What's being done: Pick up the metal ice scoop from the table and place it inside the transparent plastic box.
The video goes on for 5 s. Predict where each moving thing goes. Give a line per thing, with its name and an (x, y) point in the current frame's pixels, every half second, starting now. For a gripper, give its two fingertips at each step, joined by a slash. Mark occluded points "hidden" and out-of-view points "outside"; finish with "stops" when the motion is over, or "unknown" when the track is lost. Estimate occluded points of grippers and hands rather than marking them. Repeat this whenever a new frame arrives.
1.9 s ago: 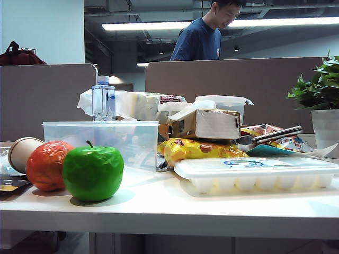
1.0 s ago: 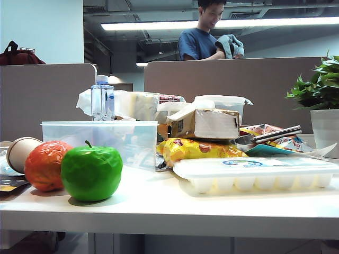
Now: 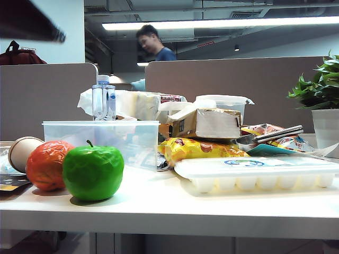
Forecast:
metal ice scoop: (251, 140) (251, 140) (251, 140) (251, 140) (251, 139) (251, 138) (251, 139) (247, 137) (248, 125) (254, 80) (206, 54)
cardboard tissue box: (204, 123) (204, 123) (204, 123) (204, 123) (206, 124) (206, 124) (206, 124) (204, 125) (203, 123) (216, 128) (222, 131)
left gripper: (63, 38)/(61, 35) (101, 7)/(99, 4) (117, 7)/(114, 5) (119, 7)/(116, 5) (119, 7)/(116, 5) (119, 7)/(116, 5) (119, 7)/(116, 5) (119, 7)/(116, 5) (119, 7)/(116, 5) outside outside
right gripper: outside outside (290, 88)/(299, 120) (290, 102)/(299, 130) (287, 106)/(296, 132) (287, 111)/(296, 137) (286, 116)/(293, 137) (285, 121)/(288, 133) (293, 98)/(295, 105) (308, 48)/(310, 54) (266, 19)/(269, 26)

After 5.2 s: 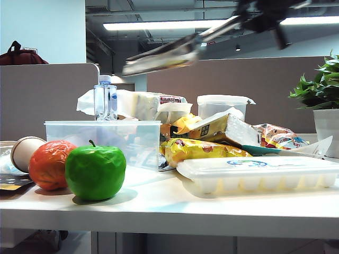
metal ice scoop: (175, 52) (116, 90) (108, 116) (95, 144) (96, 146) (100, 146) stops
right gripper: (235, 17)/(238, 25) (165, 53)/(168, 61) (142, 73)/(148, 82) (145, 50)/(155, 61) (183, 28)/(187, 25) (212, 25)/(215, 25) (281, 21)/(284, 21) outside outside outside outside

